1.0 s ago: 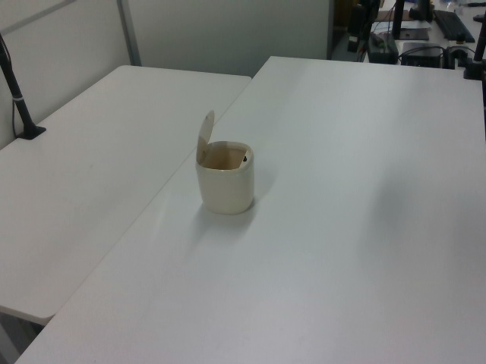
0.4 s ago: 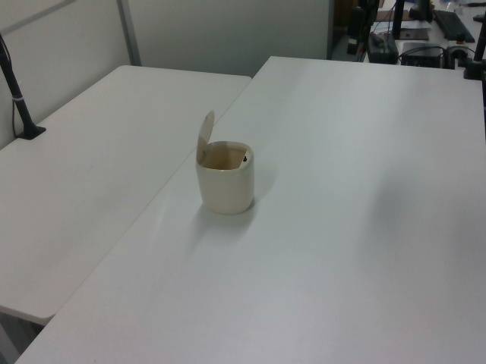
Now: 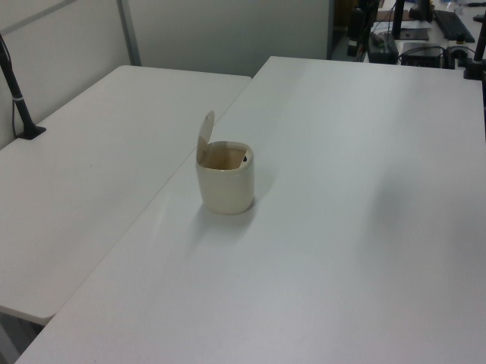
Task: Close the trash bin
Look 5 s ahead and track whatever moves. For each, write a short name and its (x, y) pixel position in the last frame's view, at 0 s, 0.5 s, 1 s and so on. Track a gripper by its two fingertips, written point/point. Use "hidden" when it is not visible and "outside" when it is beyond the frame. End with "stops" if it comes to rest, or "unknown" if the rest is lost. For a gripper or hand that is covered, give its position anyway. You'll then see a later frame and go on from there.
gripper: (362, 45)/(352, 56) (363, 45)/(352, 56) (353, 63)/(341, 74) (299, 94)/(298, 94) (248, 100)/(247, 100) (215, 102)/(215, 102) (203, 105)/(202, 105) (197, 111)/(197, 111) (196, 112)/(196, 111) (203, 110)/(202, 110) (204, 111)/(204, 111)

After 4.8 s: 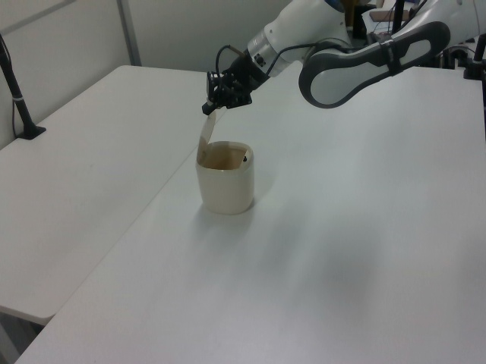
gripper: (204, 111)/(204, 111) (206, 116)/(206, 116) (221, 121)/(221, 121) (231, 128)/(230, 128) (238, 140)/(238, 140) (244, 148)/(243, 148) (244, 151)/(244, 151) (249, 142)/(247, 142) (300, 101)/(272, 103) (355, 74)/(322, 80) (389, 42)/(367, 51)

